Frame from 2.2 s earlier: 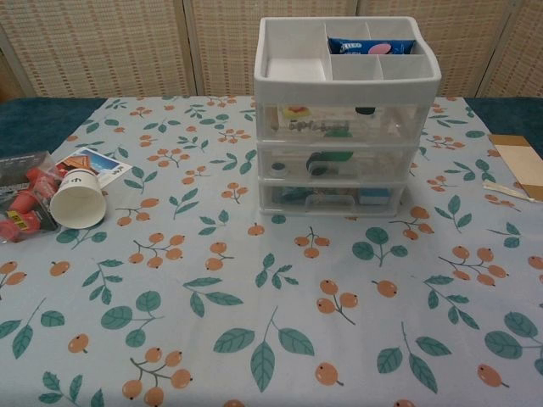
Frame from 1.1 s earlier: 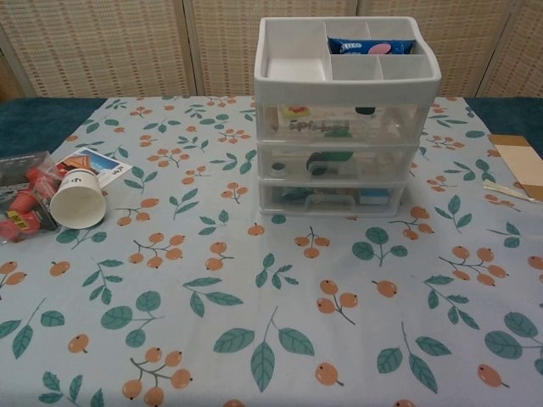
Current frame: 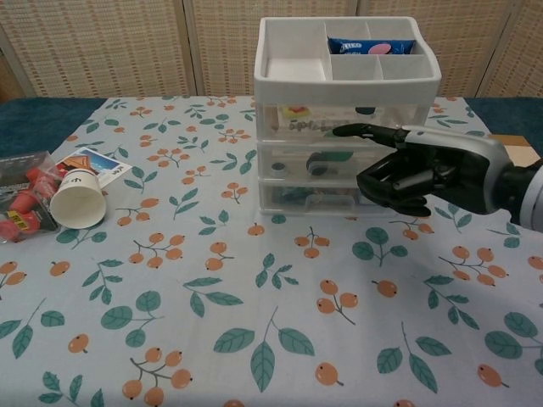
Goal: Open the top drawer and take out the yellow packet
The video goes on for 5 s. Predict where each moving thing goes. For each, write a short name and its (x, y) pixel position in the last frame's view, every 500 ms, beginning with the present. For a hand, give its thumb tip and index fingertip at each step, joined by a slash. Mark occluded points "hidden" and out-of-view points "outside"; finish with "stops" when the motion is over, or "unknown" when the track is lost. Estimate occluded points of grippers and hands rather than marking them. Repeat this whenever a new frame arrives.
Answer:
clear plastic drawer: (342, 119) (342, 119) (340, 118) (340, 120) (343, 126) (344, 129) (344, 129) (344, 129) (345, 133) (346, 140) (346, 147)
yellow packet: (296, 109) (296, 109) (294, 109) (294, 111) (294, 115) (294, 117) (294, 117) (294, 117) (294, 119) (293, 126) (292, 136)
black and silver robot hand: (360, 179)/(333, 131) (344, 176)/(321, 135) (334, 172)/(311, 136) (336, 176)/(310, 138) (342, 192)/(312, 149) (362, 213)/(327, 160) (396, 177)/(356, 125) (413, 154)/(369, 107) (408, 163)/(363, 130) (413, 171)/(367, 149) (422, 179)/(373, 158)

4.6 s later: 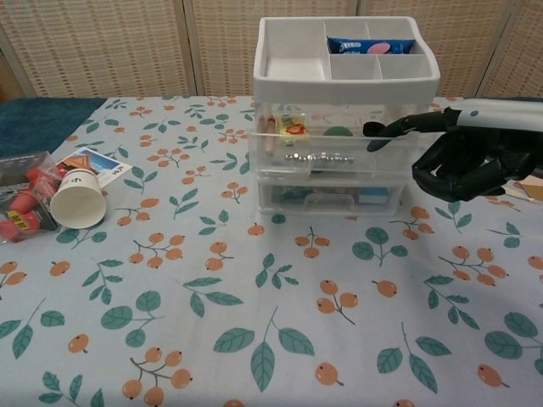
clear plastic drawer: (345, 140) (347, 149) (348, 158) (349, 164) (350, 165) (350, 165) (350, 165) (349, 166) (349, 164) stops
yellow packet: (293, 128) (292, 138) (291, 147) (291, 152) (291, 153) (291, 153) (291, 153) (290, 153) (291, 152) (293, 150) (295, 148)
black and silver robot hand: (415, 171)/(368, 149) (423, 181)/(374, 161) (433, 189)/(379, 168) (445, 178)/(387, 133) (430, 111)/(362, 62) (363, 115)/(312, 81) (320, 146)/(283, 120) (306, 163)/(276, 140) (309, 163)/(280, 142) (312, 161)/(282, 141) (305, 155)/(286, 145)

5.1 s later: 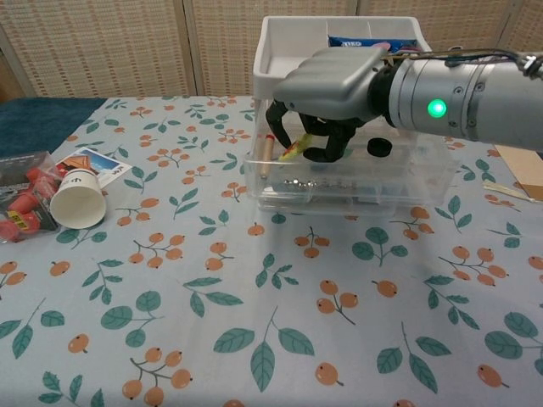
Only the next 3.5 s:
yellow packet: (296, 148) (291, 124) (416, 85) (481, 128) (466, 212) (417, 263) stops
black and silver robot hand: (304, 153)/(288, 146) (300, 131)/(283, 121) (421, 97)/(405, 83) (484, 140)/(470, 126) (477, 212)/(457, 197) (461, 228)/(426, 189) (541, 197)/(530, 167) outside

